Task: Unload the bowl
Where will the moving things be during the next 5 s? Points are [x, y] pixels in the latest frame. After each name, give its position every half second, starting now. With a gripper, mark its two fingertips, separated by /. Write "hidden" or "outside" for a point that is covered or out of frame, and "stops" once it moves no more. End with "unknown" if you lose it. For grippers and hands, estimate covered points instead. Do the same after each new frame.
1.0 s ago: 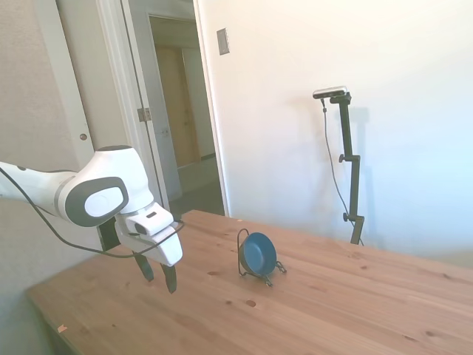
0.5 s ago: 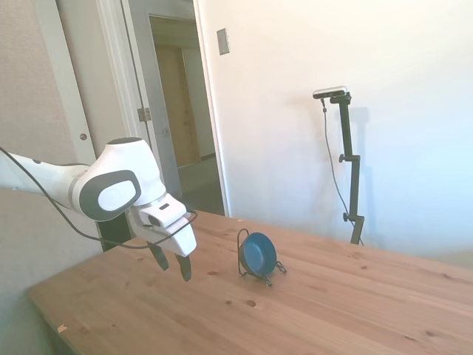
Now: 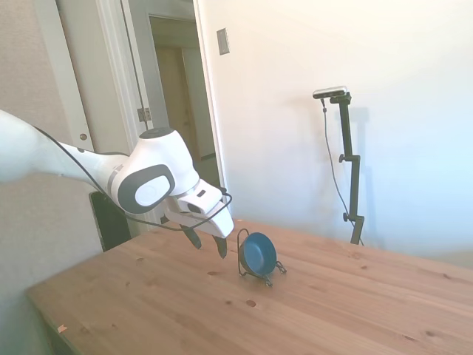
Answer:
blue bowl: [258, 255] [258, 255] [258, 255] [258, 255] [258, 255] [258, 255] [258, 255] [258, 255] [258, 255] [258, 256] [260, 246]
gripper: [222, 255]/[199, 246] [248, 251]/[223, 242] [256, 245]/[230, 240] [253, 248]/[227, 242] [255, 252]/[229, 244] [256, 251]/[230, 242] [253, 251]/[228, 241] [247, 249]/[230, 242] [245, 250]/[238, 247] [242, 247]/[242, 247] [242, 237]/[242, 237]

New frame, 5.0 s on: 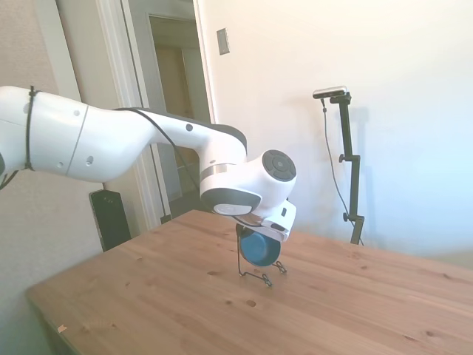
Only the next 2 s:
blue bowl: [260, 246] [226, 257] [201, 289] [201, 295] [201, 296]
gripper: [242, 237]/[242, 237] [202, 246]/[202, 246] [180, 285]/[180, 285] [181, 292]/[181, 292] [193, 290]/[181, 288]

